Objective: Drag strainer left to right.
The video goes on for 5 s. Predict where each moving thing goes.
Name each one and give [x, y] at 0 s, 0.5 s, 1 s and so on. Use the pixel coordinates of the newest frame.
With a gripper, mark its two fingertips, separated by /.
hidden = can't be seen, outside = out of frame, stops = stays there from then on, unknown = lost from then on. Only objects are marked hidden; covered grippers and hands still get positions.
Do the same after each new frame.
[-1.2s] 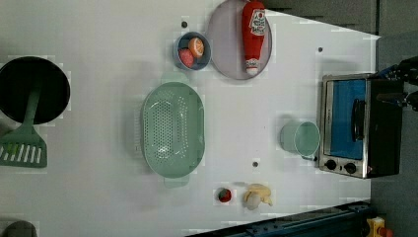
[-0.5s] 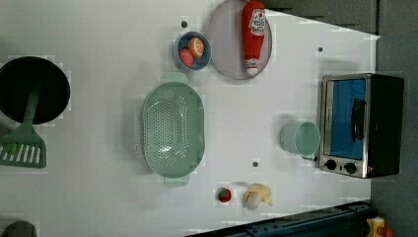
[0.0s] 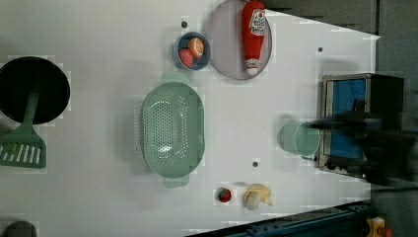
green oval strainer: [173, 130] [173, 130] [173, 130] [173, 130] [177, 127] [178, 128] [185, 128] [206, 126] [227, 123] [242, 122] [254, 122]
black robot gripper: [306, 125]/[332, 161] [205, 143]/[223, 180] [175, 133]/[187, 169] [170, 117]/[176, 149] [184, 109]/[188, 140] [181, 112]/[185, 143] [193, 111]/[195, 141] [216, 108]/[218, 138] [233, 105]/[235, 134] [247, 105]/[249, 131] [260, 104]/[263, 131]

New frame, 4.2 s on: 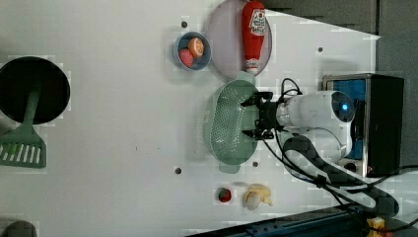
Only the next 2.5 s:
green oval strainer: [235, 122] [248, 122] [260, 122] [269, 122] [276, 123] [280, 124]
black robot gripper: [240, 105]/[242, 132] [253, 104]/[256, 131] [266, 104]/[270, 131] [276, 106]/[281, 132] [283, 109]/[291, 135] [288, 111]/[297, 136]

